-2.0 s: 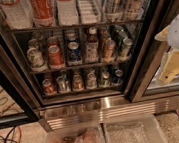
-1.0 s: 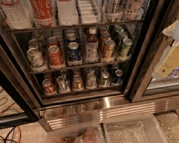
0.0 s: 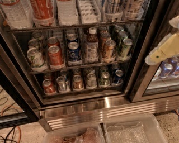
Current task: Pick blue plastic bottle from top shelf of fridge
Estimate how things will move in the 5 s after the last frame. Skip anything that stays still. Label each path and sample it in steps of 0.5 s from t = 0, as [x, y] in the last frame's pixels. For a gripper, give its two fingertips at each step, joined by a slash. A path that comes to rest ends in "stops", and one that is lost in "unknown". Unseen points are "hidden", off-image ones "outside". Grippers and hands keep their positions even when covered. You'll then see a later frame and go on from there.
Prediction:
robot gripper with yellow fingers: [147, 61]/[170, 22] [140, 48]/[171, 18] [131, 38]/[166, 13] [131, 35]/[166, 12] [128, 30]/[162, 11] [119, 27]/[151, 15] [112, 26]/[141, 18] [111, 25]/[140, 18] [111, 24]/[139, 18] [113, 23]/[140, 19] [116, 22]/[143, 20]

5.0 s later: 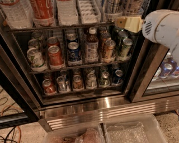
robot gripper with yellow fingers: [116, 22]/[143, 20] [121, 20]/[144, 19] [121, 20]/[143, 19] [120, 18]/[143, 17] [121, 14]/[143, 13] [120, 13]/[142, 11] [120, 11]/[142, 9] [120, 10]/[141, 8] [120, 8]/[141, 7] [120, 8]/[141, 7] [121, 8]/[140, 7]

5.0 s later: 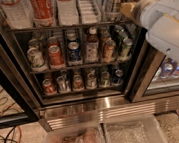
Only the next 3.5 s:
plastic bottle with label: [133, 6] [133, 6] [133, 6] [133, 6] [133, 6] [133, 4] [135, 1] [137, 6]
robot gripper with yellow fingers: [121, 8]/[140, 7] [124, 8]/[139, 7] [123, 8]/[139, 7] [123, 8]/[139, 7] [123, 8]/[139, 7] [124, 5]/[140, 5] [127, 1]/[143, 1] [126, 12]/[145, 10]

